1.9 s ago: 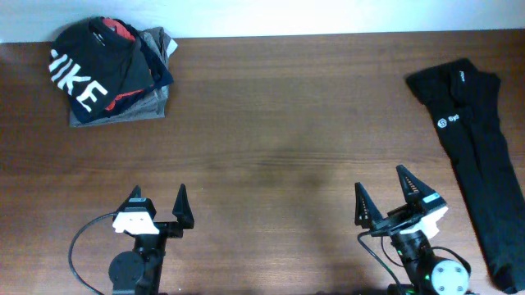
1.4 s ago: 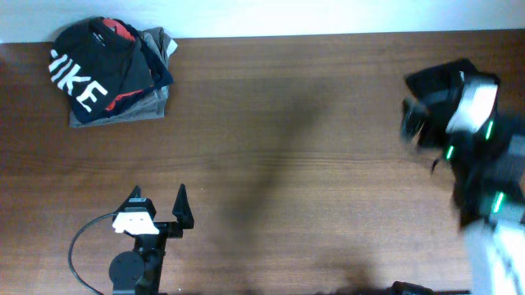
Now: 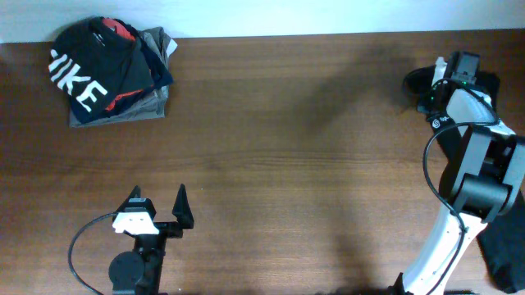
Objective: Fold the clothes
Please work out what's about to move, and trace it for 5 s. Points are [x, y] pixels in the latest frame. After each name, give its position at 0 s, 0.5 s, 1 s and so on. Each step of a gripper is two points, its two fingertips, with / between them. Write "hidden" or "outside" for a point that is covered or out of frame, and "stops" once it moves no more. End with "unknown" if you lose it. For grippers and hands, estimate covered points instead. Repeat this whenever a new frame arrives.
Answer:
black T-shirt with small white logo: [479, 161] [426, 152] [332, 154] [280, 165] [273, 168] stops
robot's right gripper: [427, 101]/[430, 102] [360, 96]/[361, 96] [249, 145]/[250, 145] [211, 187]/[214, 186] [209, 146]/[226, 139] [223, 174]/[235, 168] [213, 171]/[224, 163] [220, 161]/[220, 161] [215, 129]/[224, 123] [227, 163]/[239, 153] [211, 173]/[223, 161]

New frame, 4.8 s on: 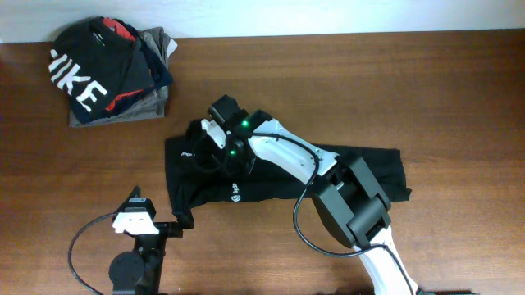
black T-shirt with small white logo: [272, 169] [271, 167] [270, 164] [269, 162] [268, 161] [268, 161] [268, 161] [268, 161] [268, 161] [269, 158] [261, 159]
robot's left gripper: [138, 188]/[180, 186] [138, 188]/[180, 186] [138, 188]/[180, 186] [138, 188]/[180, 186] [143, 187]/[184, 187] [182, 184]/[218, 206] [174, 179]/[211, 181] [177, 187]/[211, 187] [192, 193]/[199, 193] [192, 173]/[192, 173] [160, 174]/[176, 174]
robot's right gripper: [218, 168]/[230, 158] [216, 162]/[217, 162] [238, 78]/[261, 68] [287, 98]/[325, 91] [348, 113]/[394, 114] [361, 146]/[411, 148] [355, 170]/[402, 171] [354, 167]/[401, 168] [354, 167]/[401, 169] [353, 167]/[399, 168] [347, 175]/[391, 177]

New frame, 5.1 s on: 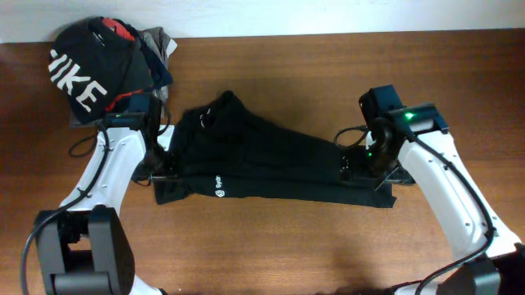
black T-shirt with small white logo: [258, 160] [258, 160] [258, 160] [260, 163] [262, 166] [262, 166] [262, 166] [262, 166] [265, 165] stops
robot's left gripper: [151, 177]/[179, 176] [175, 177]/[175, 177] [177, 166]/[177, 166] [184, 186]/[184, 186] [165, 200]/[165, 200] [195, 177]/[195, 177] [206, 177]/[209, 177] [202, 177]/[213, 177] [200, 176]/[216, 176] [216, 127]/[229, 128] [203, 117]/[216, 117]
robot's right gripper: [346, 177]/[388, 180] [338, 187]/[347, 188] [332, 179]/[342, 181] [358, 212]/[358, 212] [386, 215]/[386, 215] [358, 187]/[375, 193] [353, 182]/[370, 190] [359, 186]/[360, 186] [382, 155]/[382, 155] [391, 147]/[391, 147] [391, 148]/[391, 148]

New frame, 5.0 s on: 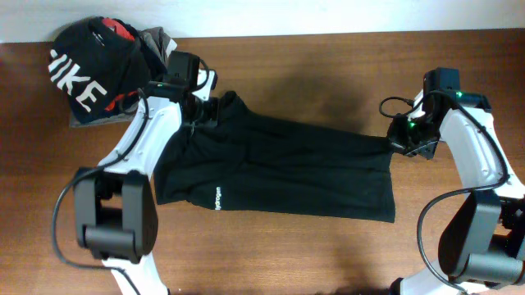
black T-shirt with small white logo: [268, 164] [268, 164] [268, 164] [270, 160] [274, 152] [274, 151] [273, 155] [272, 155] [272, 155] [277, 150] [277, 150]
robot's left gripper: [205, 114]/[218, 115] [195, 120]/[208, 121] [198, 125]/[210, 127] [204, 121]/[204, 121] [200, 82]/[200, 82] [187, 83]/[187, 83] [180, 90]/[180, 90] [180, 91]/[180, 91] [180, 91]/[180, 91] [181, 85]/[181, 85] [178, 85]/[178, 85]
robot's right gripper: [391, 148]/[391, 148] [391, 148]/[391, 148] [391, 149]/[391, 149] [391, 146]/[391, 146] [403, 122]/[403, 122] [408, 116]/[410, 116] [402, 109]/[417, 113] [375, 144]/[383, 147] [377, 143]/[377, 143] [393, 107]/[393, 107] [397, 105]/[397, 105]

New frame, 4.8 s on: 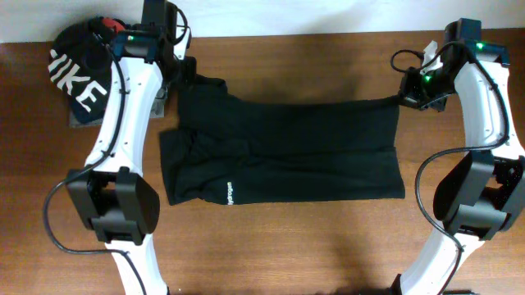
black T-shirt with small white logo: [277, 147] [277, 156] [279, 164] [281, 169] stops
robot's left gripper: [180, 80]/[180, 80] [176, 103]/[176, 103] [173, 128]/[173, 128] [178, 140]/[178, 140] [178, 156]/[178, 156] [178, 177]/[178, 177] [175, 178]/[178, 178] [166, 176]/[185, 177] [199, 146]/[217, 146] [205, 157]/[217, 159] [201, 168]/[203, 168]
robot's right gripper: [398, 102]/[398, 102] [397, 114]/[398, 114] [408, 135]/[408, 135] [420, 143]/[420, 143] [416, 156]/[416, 156] [414, 155]/[415, 155] [419, 163]/[422, 164] [414, 161]/[427, 166] [384, 147]/[399, 150] [379, 156]/[388, 158] [373, 168]/[373, 168]

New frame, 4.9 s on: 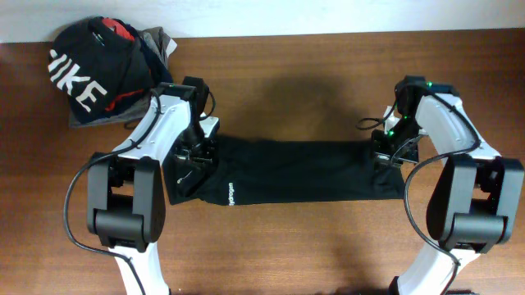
black T-shirt with small white logo: [279, 170] [275, 171] [270, 173] [266, 173] [266, 173] [266, 173] [264, 173] [263, 173] [273, 173] [278, 173] [269, 174]
robot's left gripper: [201, 166]/[205, 167] [195, 174]/[195, 174] [175, 178]/[175, 178] [158, 157]/[172, 156] [143, 157]/[183, 152] stops
robot's right gripper: [375, 168]/[375, 168] [375, 173]/[375, 173] [383, 174]/[383, 174] [401, 129]/[416, 135] [421, 143]/[445, 155] [388, 163]/[404, 173] [371, 173]/[389, 183] [355, 177]/[363, 180] [384, 172]/[385, 173] [389, 171]/[389, 171] [352, 176]/[355, 176]

